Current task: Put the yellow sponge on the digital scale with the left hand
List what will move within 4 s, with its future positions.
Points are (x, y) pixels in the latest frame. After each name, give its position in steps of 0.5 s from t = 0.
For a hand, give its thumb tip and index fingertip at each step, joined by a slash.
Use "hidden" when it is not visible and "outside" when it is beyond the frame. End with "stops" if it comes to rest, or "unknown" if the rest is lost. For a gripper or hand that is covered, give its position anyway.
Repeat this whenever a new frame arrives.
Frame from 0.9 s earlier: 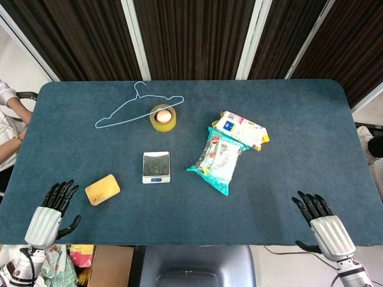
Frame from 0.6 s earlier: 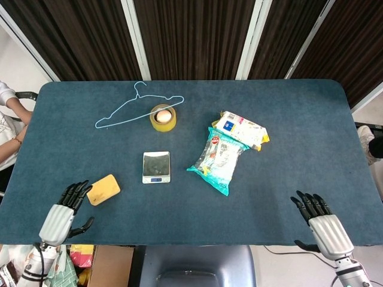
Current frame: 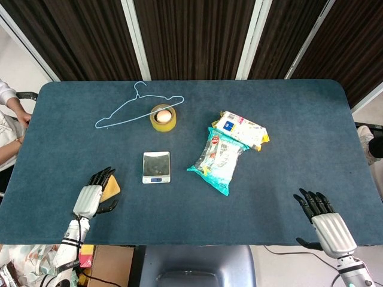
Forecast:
yellow sponge: (102, 190) (102, 195) (119, 175) (141, 170) (156, 165) stops
left robot hand: (117, 200)/(115, 170) (111, 195)/(109, 177) (127, 175)/(125, 158) (150, 170)/(148, 153) (164, 167)/(163, 147) (166, 168)/(165, 141) (165, 171)/(165, 142) (156, 177)/(158, 145) (91, 216)/(91, 185)
right robot hand: (296, 239)/(294, 195) (296, 238)/(293, 194) (297, 237)/(294, 193) (299, 235)/(298, 191) (302, 233)/(302, 189) (304, 233)/(304, 189) (305, 233)/(306, 189) (303, 235)/(302, 191) (291, 240)/(286, 197)

